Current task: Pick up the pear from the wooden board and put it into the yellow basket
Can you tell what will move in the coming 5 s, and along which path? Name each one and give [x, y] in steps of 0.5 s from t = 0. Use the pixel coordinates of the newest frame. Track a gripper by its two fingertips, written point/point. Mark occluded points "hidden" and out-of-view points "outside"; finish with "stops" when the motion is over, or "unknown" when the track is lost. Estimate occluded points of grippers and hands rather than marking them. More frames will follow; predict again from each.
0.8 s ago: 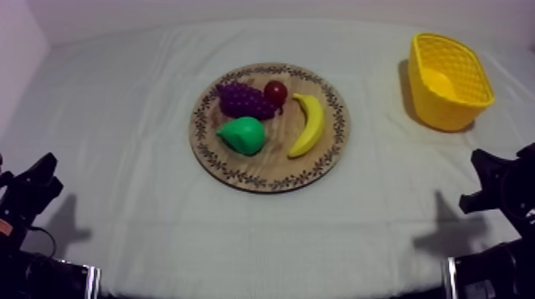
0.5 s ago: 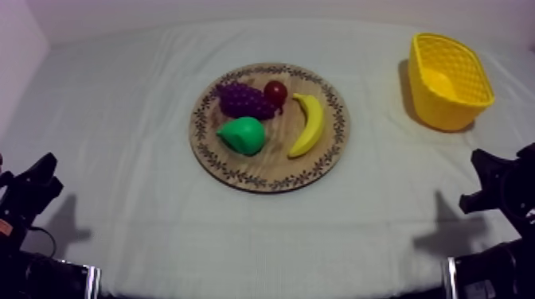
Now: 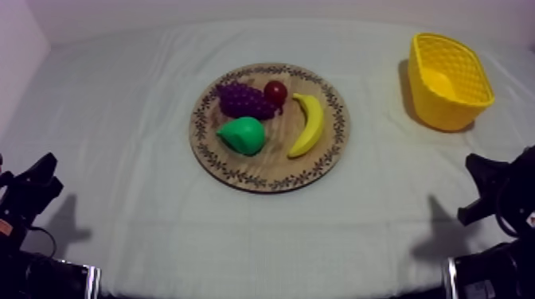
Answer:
green pear: [243, 135] [243, 135] [243, 135] [243, 135] [243, 135] [243, 135] [243, 135] [243, 135] [241, 120] [236, 96] [235, 63]
robot's right gripper: [476, 157]/[476, 157] [468, 150]/[468, 150] [453, 103]/[453, 103] [361, 48]/[361, 48] [232, 30]/[234, 25] [201, 48]/[219, 7] [213, 101]/[235, 41] [229, 139]/[248, 90] [234, 157]/[248, 116] [234, 147]/[247, 113] [233, 83]/[251, 43]

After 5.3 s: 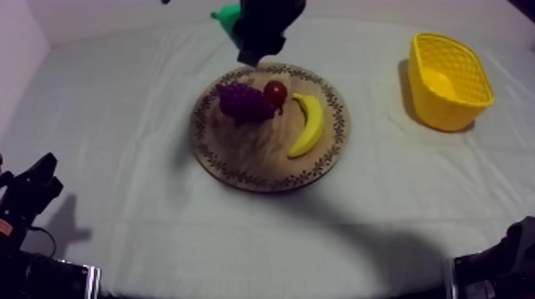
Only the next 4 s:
green pear: [244, 24] [344, 7] [444, 3] [449, 46] [455, 89] [440, 98] [434, 93] stops
robot's right gripper: [248, 52]/[270, 11] [332, 13]/outside [428, 8]/[456, 3] [451, 42]/[478, 40] [434, 70]/[469, 67] [446, 43]/[474, 40] [475, 30]/[478, 30] [494, 88]/[494, 88] [484, 155]/[484, 155]

